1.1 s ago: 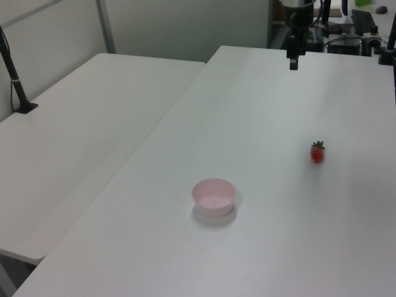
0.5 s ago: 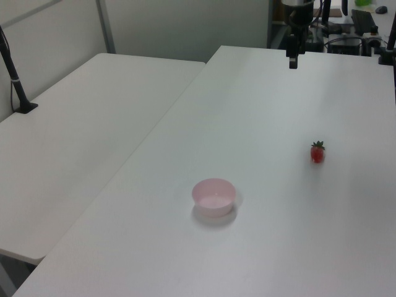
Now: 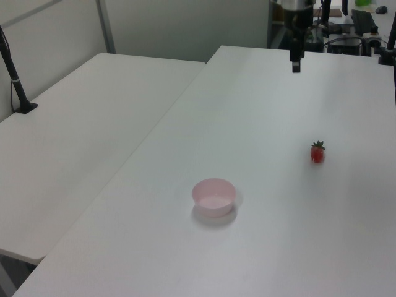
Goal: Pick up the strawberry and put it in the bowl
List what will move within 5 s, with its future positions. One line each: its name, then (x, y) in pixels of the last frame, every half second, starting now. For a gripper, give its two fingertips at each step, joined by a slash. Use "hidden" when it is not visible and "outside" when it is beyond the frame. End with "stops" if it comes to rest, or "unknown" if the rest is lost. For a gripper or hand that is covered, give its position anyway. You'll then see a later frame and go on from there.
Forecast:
red strawberry: (317, 153) (317, 153) (317, 153) (317, 153) (317, 153) (314, 152) (309, 144) (283, 121) (242, 137) (213, 184) (222, 197)
gripper: (300, 59)/(297, 73) (302, 86)/(317, 97) (297, 122)/(322, 130) (306, 138)/(329, 144) (306, 150)/(327, 155) (308, 152)/(321, 156) (307, 148)/(319, 152) (281, 113)/(292, 118) (240, 139)/(244, 146) (210, 187)/(208, 196) (210, 162)/(203, 181)

